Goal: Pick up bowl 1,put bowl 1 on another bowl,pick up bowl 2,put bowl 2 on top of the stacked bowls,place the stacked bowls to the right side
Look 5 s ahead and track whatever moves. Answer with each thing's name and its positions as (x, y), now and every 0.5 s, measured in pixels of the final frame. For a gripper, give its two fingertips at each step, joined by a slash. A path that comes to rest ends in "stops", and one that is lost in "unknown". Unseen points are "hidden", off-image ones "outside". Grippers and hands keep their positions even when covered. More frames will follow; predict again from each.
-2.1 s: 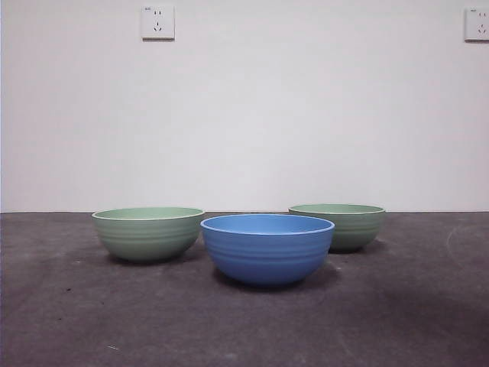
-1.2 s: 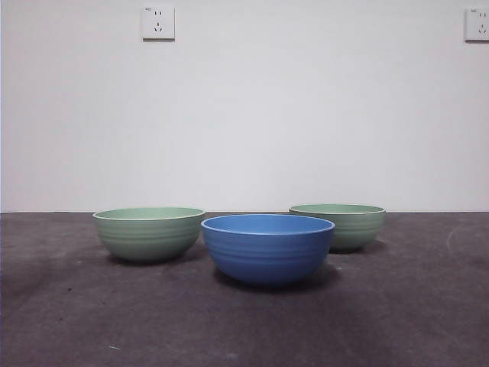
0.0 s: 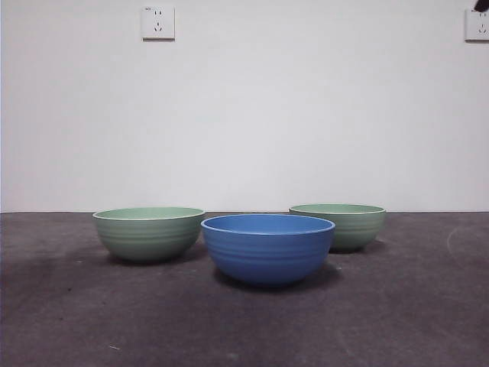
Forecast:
green bowl: (337, 228) (337, 228) (337, 228) (337, 228) (337, 228) (337, 228) (341, 201) (307, 119) (265, 216) (267, 237) (267, 237)
right gripper: (475, 9)/(481, 11) outside (422, 64)/(477, 96) (380, 145)/(444, 178) (364, 199)/(412, 221) (369, 215)/(386, 226) (379, 204)/(386, 208) (351, 116)/(361, 125) (315, 205)/(325, 204) (299, 208)/(325, 212) (299, 104)/(331, 115)

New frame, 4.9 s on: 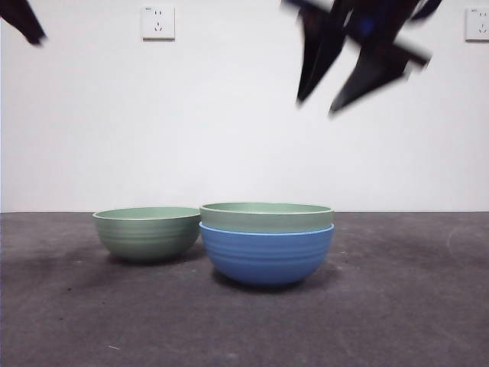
green bowl: (267, 237) (267, 237) (267, 237) (267, 237) (267, 237) (267, 237) (267, 237) (267, 237) (267, 237) (265, 236) (272, 213)
green bowl: (149, 234) (149, 234) (149, 232) (156, 183) (233, 128) (270, 181) (266, 217) (266, 219) (266, 219) (264, 219) (271, 199)
blue bowl: (267, 250) (267, 250) (267, 250) (267, 250) (267, 250) (267, 250) (267, 250) (267, 250) (267, 250) (266, 250) (273, 229)
left gripper: (37, 44)/(44, 40) (67, 193)/(126, 178) (90, 225)/(121, 217) (104, 179)/(118, 176) (178, 126)/(189, 122) (215, 174)/(226, 174) (205, 193)/(230, 189) (188, 85)/(209, 77) outside outside outside
right gripper: (299, 104)/(331, 115) outside outside outside outside outside outside (374, 6)/(439, 41) (298, 186)/(373, 203) (301, 231)/(334, 252) (317, 206)/(336, 217)

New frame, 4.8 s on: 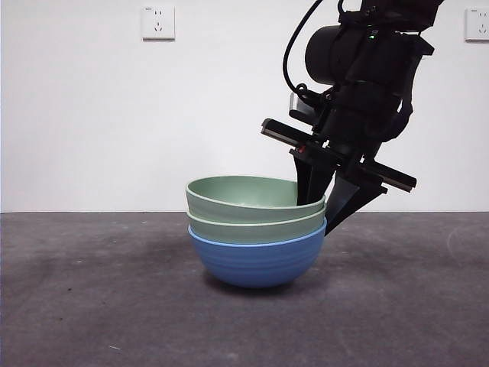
green bowl: (256, 232) (292, 192) (389, 188) (397, 207) (400, 223) stops
green bowl: (255, 216) (292, 178) (388, 176) (396, 194) (400, 210) stops
blue bowl: (257, 248) (293, 206) (390, 201) (398, 219) (400, 235) stops
right gripper: (303, 226)/(322, 237) (334, 183)/(354, 193) (425, 182)/(445, 192) (429, 204)/(453, 217) (430, 209)/(458, 224) (439, 140)/(469, 149) outside outside outside outside outside

